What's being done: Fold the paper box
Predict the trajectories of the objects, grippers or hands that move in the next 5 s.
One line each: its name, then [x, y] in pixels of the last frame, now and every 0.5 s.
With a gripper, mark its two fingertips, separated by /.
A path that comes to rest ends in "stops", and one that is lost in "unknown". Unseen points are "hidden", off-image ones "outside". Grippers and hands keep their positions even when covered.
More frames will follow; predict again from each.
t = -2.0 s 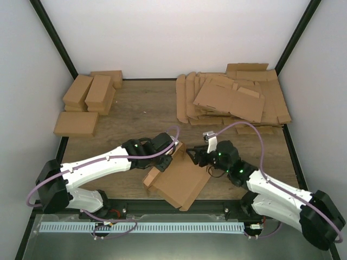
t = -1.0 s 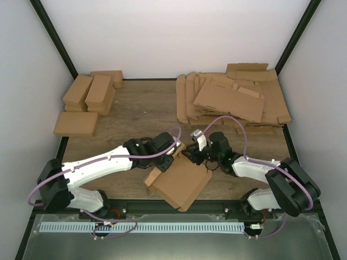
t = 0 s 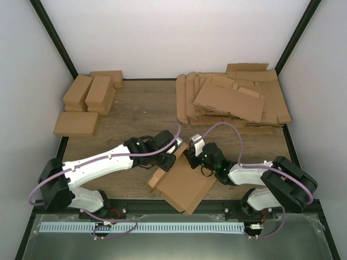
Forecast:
brown cardboard box: [182, 177] [178, 174] [176, 158] [174, 149] [169, 143] [167, 143] [168, 147] [169, 146] stops
robot's left gripper: [169, 158]/[174, 161] [164, 153]/[177, 163] [138, 137]/[159, 140] [143, 159]/[155, 159] [152, 148]/[152, 148] [147, 149]/[148, 149] [150, 150]/[150, 150] [151, 149]/[152, 149] [153, 149]/[153, 149] [154, 148]/[154, 148] [155, 148]/[156, 148]
robot's right gripper: [183, 150]/[187, 148] [186, 148]/[187, 147] [199, 139]/[200, 139] [197, 136]/[198, 136] [190, 139]/[197, 143] [185, 147]/[195, 147] [193, 135]/[199, 135] [190, 129]/[196, 128] [189, 126]/[195, 127] [193, 122]/[200, 122] [193, 123]/[198, 124]

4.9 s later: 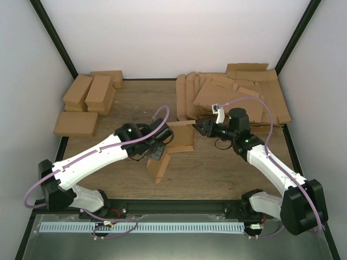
brown cardboard box: [171, 146] [172, 146] [173, 146] [173, 146] [173, 146] [173, 146] [173, 147] [172, 148] [169, 149] [165, 148] [163, 147]
robot's left gripper: [155, 148]/[155, 148] [152, 139]/[165, 143] [148, 130]/[156, 129] [161, 127]/[165, 126] [163, 129]/[165, 129] [163, 130]/[165, 129] [163, 129]/[166, 129] [161, 130]/[165, 129] [152, 132]/[161, 132] [148, 141]/[161, 143] [149, 145]/[156, 147]
robot's right gripper: [193, 123]/[198, 123] [192, 125]/[196, 125] [192, 125]/[196, 125] [191, 126]/[195, 126] [193, 127]/[200, 126] [190, 106]/[198, 101] [179, 123]/[183, 118] [178, 132]/[182, 126] [175, 134]/[180, 127] [173, 135]/[179, 126] [171, 133]/[176, 124]

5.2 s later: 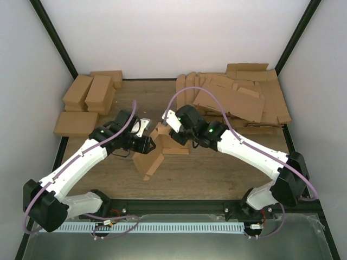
brown cardboard box: [162, 147] [159, 148] [161, 146] [165, 142] [171, 146] [177, 153] [171, 151] stops
robot's left gripper: [148, 144]/[155, 146] [147, 143]/[152, 145] [151, 141]/[156, 143] [156, 134]/[160, 136] [157, 140]/[161, 142] [164, 143]/[168, 147] [163, 136]/[167, 140] [165, 135]/[168, 139] [165, 137]/[169, 141] [167, 137]/[170, 141] [164, 135]/[167, 139]
robot's right gripper: [170, 132]/[175, 124] [171, 130]/[174, 123] [174, 127]/[174, 125] [173, 132]/[175, 126] [180, 109]/[188, 99] [188, 116]/[195, 112] [187, 128]/[193, 125] [189, 132]/[194, 129] [186, 139]/[191, 135] [187, 139]/[192, 136] [184, 137]/[189, 134]

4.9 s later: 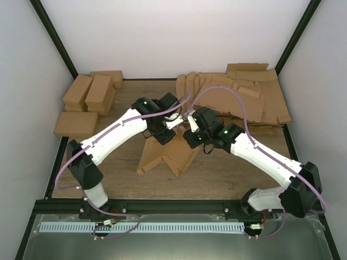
brown cardboard box: [170, 149] [165, 149] [167, 153] [169, 143] [171, 142] [171, 142] [170, 142] [170, 142] [171, 142] [171, 141] [171, 137]
robot's left gripper: [164, 136]/[168, 140] [164, 129]/[171, 134] [153, 105]/[170, 113] [129, 147]/[145, 145] [130, 158]/[144, 155] [136, 158]/[149, 156] [138, 156]/[151, 154] [136, 130]/[147, 128] [144, 128]/[150, 127] [147, 127]/[148, 127] [149, 114]/[149, 114]
robot's right gripper: [184, 138]/[189, 134] [183, 138]/[187, 136] [190, 156]/[193, 155] [192, 155]/[193, 155] [191, 154]/[195, 154] [189, 153]/[195, 153] [189, 154]/[195, 153] [187, 135]/[200, 133] [187, 126]/[194, 125] [191, 126]/[191, 126] [192, 111]/[192, 111]

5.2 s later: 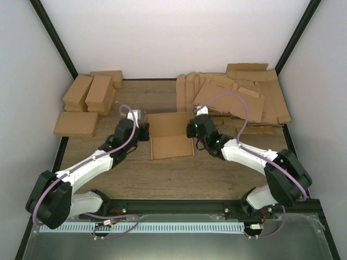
brown cardboard box: [171, 135] [170, 141] [168, 145] [165, 150] [164, 148] [164, 147] [163, 145] [162, 144] [161, 148] [160, 151] [159, 156]
robot's left gripper: [148, 124]/[149, 124] [151, 131]/[151, 131] [154, 143]/[154, 143] [136, 148]/[148, 145] [134, 143]/[147, 142] [143, 132]/[145, 132] [144, 131]/[144, 131] [142, 141]/[147, 139] [132, 134]/[149, 134] [154, 136]/[165, 147] [161, 143]/[163, 146]
robot's right gripper: [190, 120]/[191, 120] [191, 129]/[192, 129] [192, 136]/[193, 136] [188, 139]/[188, 139] [186, 138]/[187, 138] [185, 137]/[186, 137] [183, 132]/[183, 132] [183, 137]/[184, 137] [182, 138]/[182, 138] [178, 139]/[178, 139] [177, 141]/[179, 141]

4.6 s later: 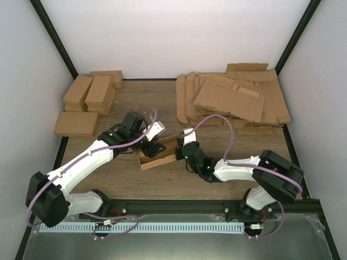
brown cardboard box: [159, 152] [160, 156] [164, 157] [169, 159] [171, 159] stops
robot's left gripper: [158, 138]/[165, 148] [163, 145]/[164, 146] [168, 151]/[169, 152] [179, 162]/[181, 165] [181, 161]/[183, 164] [181, 161]/[183, 164] [180, 161]/[184, 167] [166, 147]/[182, 155] [143, 166]/[151, 161] [153, 168]/[158, 164] [156, 172]/[158, 170]
robot's right gripper: [178, 139]/[178, 139] [177, 145]/[181, 144] [180, 152]/[190, 149] [192, 159]/[201, 159] [191, 145]/[197, 145] [189, 149]/[194, 150] [189, 153]/[192, 153] stops

